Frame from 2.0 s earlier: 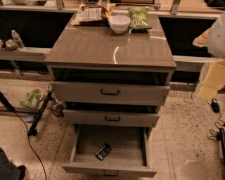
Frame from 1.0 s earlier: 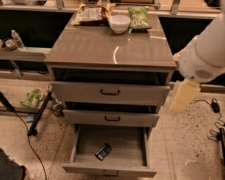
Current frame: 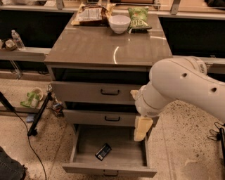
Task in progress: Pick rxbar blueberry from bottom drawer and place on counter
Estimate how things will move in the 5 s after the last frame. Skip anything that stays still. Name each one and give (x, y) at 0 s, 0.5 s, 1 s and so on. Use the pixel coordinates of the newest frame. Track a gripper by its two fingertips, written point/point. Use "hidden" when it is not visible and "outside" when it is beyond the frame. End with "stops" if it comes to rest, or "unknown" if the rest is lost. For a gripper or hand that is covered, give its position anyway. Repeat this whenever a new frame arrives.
robot gripper: (131, 92)/(137, 140) (127, 101)/(135, 145) (122, 109)/(132, 150) (119, 115)/(131, 154) (118, 116)/(130, 155) (114, 120)/(128, 155) (109, 124)/(127, 155) (110, 126)/(126, 156) (112, 129)/(125, 160) (109, 133)/(123, 161) (106, 134)/(121, 159)

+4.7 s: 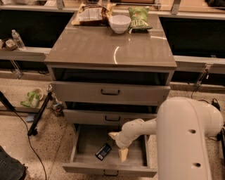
robot gripper: (109, 134)/(123, 161) (105, 133)/(120, 158) (102, 134)/(118, 157) (101, 134)/(116, 156) (99, 137)/(115, 158) (97, 140)/(113, 161) (93, 142)/(109, 162) (92, 144)/(107, 163) (94, 145)/(108, 163) (97, 148)/(107, 159) (99, 149)/(107, 157)

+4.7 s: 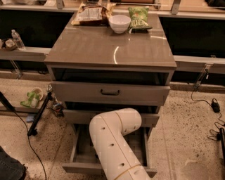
dark blue rxbar snack bar: (103, 152) hidden hidden hidden hidden (116, 152) (120, 151) (124, 151) (127, 152) (130, 151) (136, 149)
robot gripper: (98, 149)/(107, 157) (100, 148)/(107, 157) (101, 148)/(108, 157) (103, 148)/(109, 157) (107, 149)/(112, 158) (110, 149)/(114, 159) (115, 148)/(118, 158) (119, 146)/(121, 157) (122, 147)/(124, 158) (125, 145)/(126, 157) (131, 143)/(132, 156)

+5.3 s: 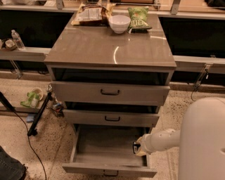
dark blue rxbar snack bar: (140, 148) (143, 145) (148, 139) (153, 134) (156, 127) (158, 119) (161, 110) (163, 102) (162, 99) (160, 78) (157, 63)
robot gripper: (136, 142)/(136, 155) (140, 138)/(139, 151) (145, 133)/(144, 146) (151, 127)/(150, 140) (154, 120)/(153, 133) (157, 112)/(155, 126) (160, 102)/(159, 117) (162, 94)/(162, 110) (161, 92)/(161, 108) (159, 70)/(159, 86) (156, 54)/(155, 72)

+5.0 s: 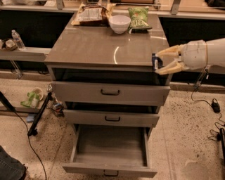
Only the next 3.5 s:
dark blue rxbar snack bar: (157, 63) (153, 48) (146, 39) (137, 34) (133, 33) (130, 39) (129, 44) (129, 44)
robot gripper: (156, 54)/(155, 72) (152, 40)/(152, 58) (144, 31)/(144, 47) (135, 25)/(134, 40) (130, 21)/(130, 37) (131, 12)/(129, 42) (144, 3)/(139, 44) (154, 0)/(147, 41)

